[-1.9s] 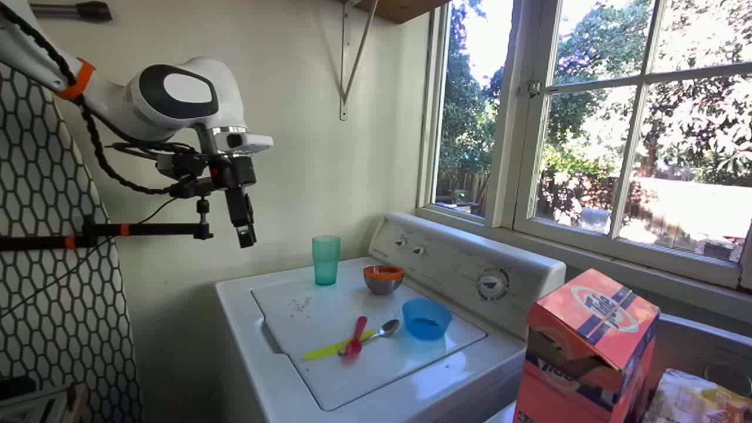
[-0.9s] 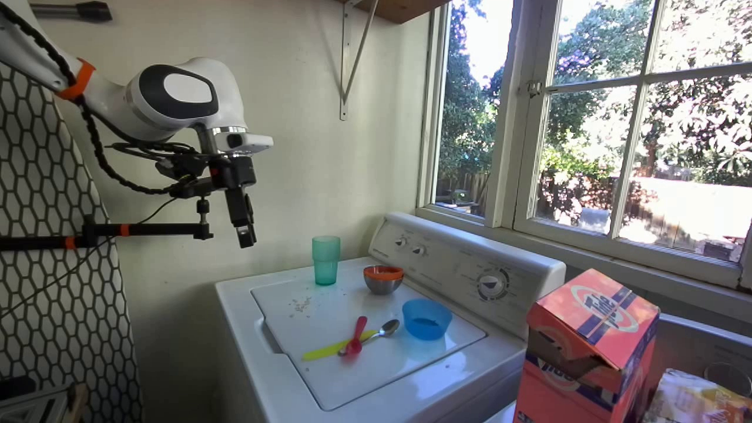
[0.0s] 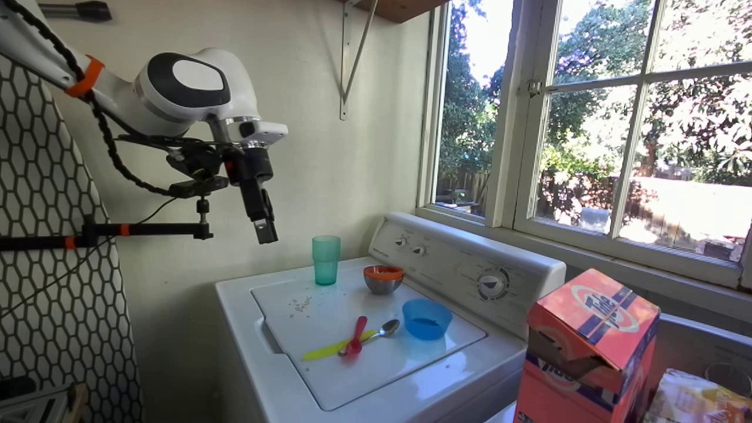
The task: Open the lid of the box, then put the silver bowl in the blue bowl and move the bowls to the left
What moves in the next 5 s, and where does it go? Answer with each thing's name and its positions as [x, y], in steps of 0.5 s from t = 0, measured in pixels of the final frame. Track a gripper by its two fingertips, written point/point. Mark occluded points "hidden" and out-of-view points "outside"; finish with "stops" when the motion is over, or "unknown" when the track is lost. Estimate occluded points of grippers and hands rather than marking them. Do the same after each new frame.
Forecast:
gripper: [268, 243]/[273, 243] [322, 219]/[326, 225] [363, 204]/[350, 218] [385, 206]/[360, 224] [494, 224]/[435, 240] [531, 231]/[468, 247] [564, 219]/[504, 242] [596, 238]/[531, 254] [609, 239]/[542, 260] [598, 264]/[538, 282] [610, 270]/[552, 291]

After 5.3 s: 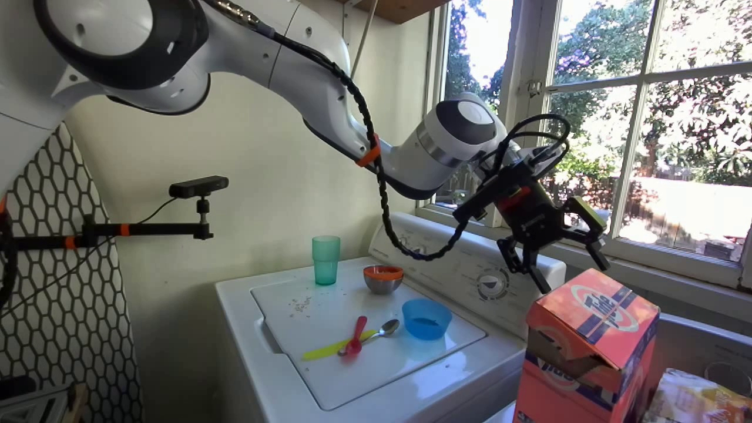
Tide box lid: [595, 316] [595, 316] [600, 312] [617, 304] [640, 295] [690, 330] [685, 374] stops
gripper: [606, 269]/[551, 291] [612, 278]/[555, 301] [625, 270]/[567, 296] [645, 237]/[588, 273] [694, 212]/[625, 262] [707, 257]/[631, 309] [680, 281]/[613, 314] [632, 206]/[579, 234] [602, 210]/[550, 228] [540, 260]/[492, 262] [453, 292]/[416, 281]

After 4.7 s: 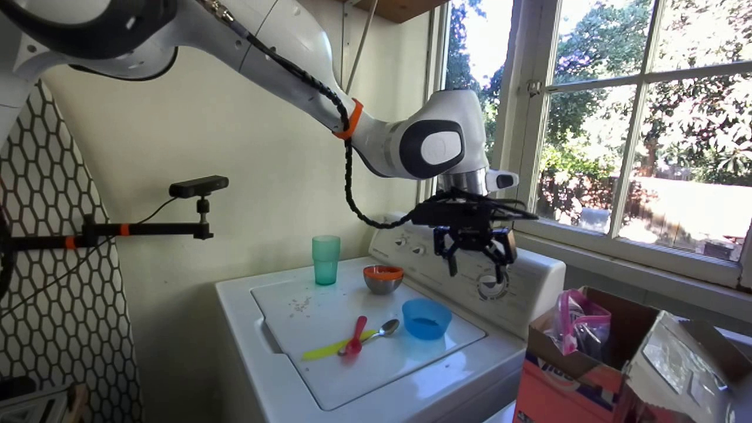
gripper: [501, 281]/[457, 276] [443, 292]/[407, 279] [434, 294]/[407, 277] [422, 287]/[409, 265] [423, 292]/[422, 269] [410, 311]/[410, 287] [409, 311]/[409, 287] [400, 286]/[397, 266] [394, 282]/[387, 266] [401, 283]/[391, 269] [402, 290]/[393, 279]

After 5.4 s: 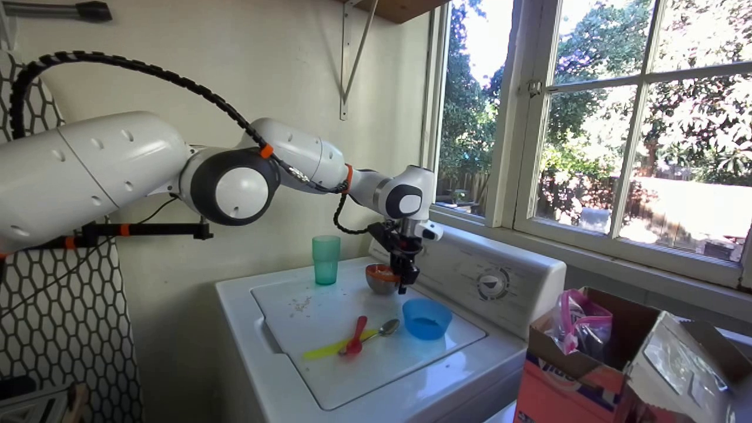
silver bowl with orange rim: [384, 280] [392, 278] [399, 276] [405, 274] [406, 271] [407, 269] [406, 271] [410, 275] [418, 286] [423, 292] [426, 297]
gripper: [402, 294]/[396, 287] [400, 285]/[399, 284] [405, 285]/[404, 284] [426, 277]/[424, 276] [426, 272]/[425, 271] [422, 280]/[420, 279] [415, 283]/[413, 282] [423, 287]/[422, 286] [425, 299]/[424, 297] [430, 314]/[429, 312] [431, 316]/[430, 314]

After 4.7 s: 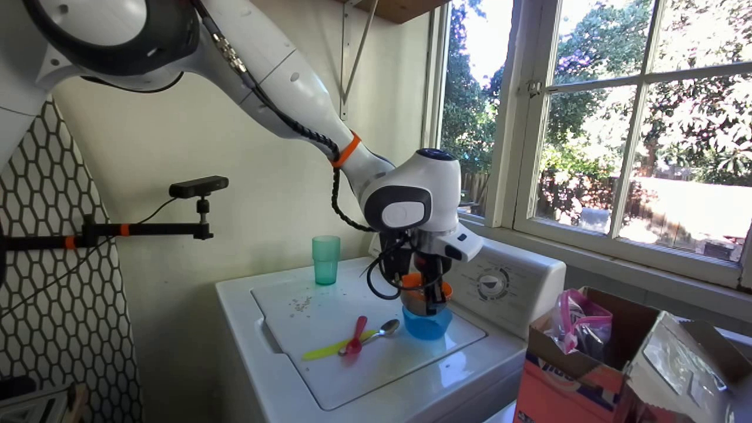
silver bowl with orange rim: [424, 294] [428, 301] [431, 307] [431, 310] [430, 312] [430, 311] [434, 305] [419, 290] [405, 275] [397, 270] [394, 271]
blue bowl: [427, 318] [428, 319] [430, 320] [430, 320] [430, 319] [430, 318] [434, 313] [419, 296] [405, 280] [397, 275] [394, 275]
gripper: [430, 314]/[430, 312] [433, 319]/[432, 317] [435, 328]/[434, 324] [436, 334]/[432, 313] [438, 340]/[433, 312] [441, 333]/[439, 321] [439, 326]/[438, 321] [423, 307]/[421, 303] [418, 283]/[415, 280] [409, 281]/[406, 278] [410, 281]/[406, 278]

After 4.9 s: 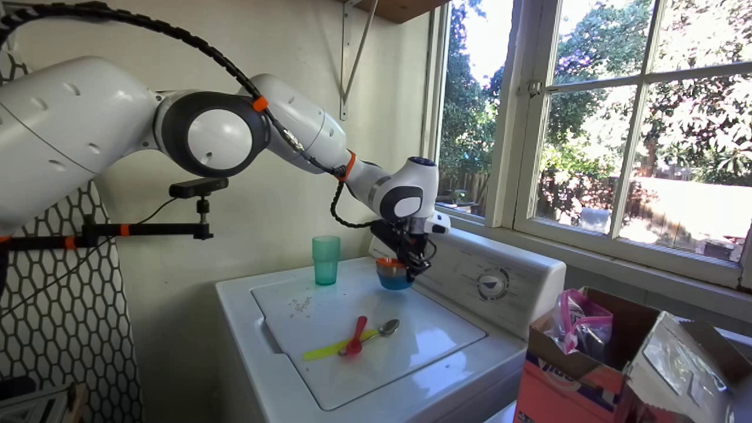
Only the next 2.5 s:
silver bowl with orange rim: [395, 271] [388, 269] [373, 268] stops
blue bowl: [395, 276] [388, 273] [373, 272] stops
gripper: [410, 281]/[407, 278] [407, 277]/[403, 275] [390, 276]/[386, 273] [388, 276]/[384, 274] [391, 277]/[376, 268] [393, 265]/[370, 253]

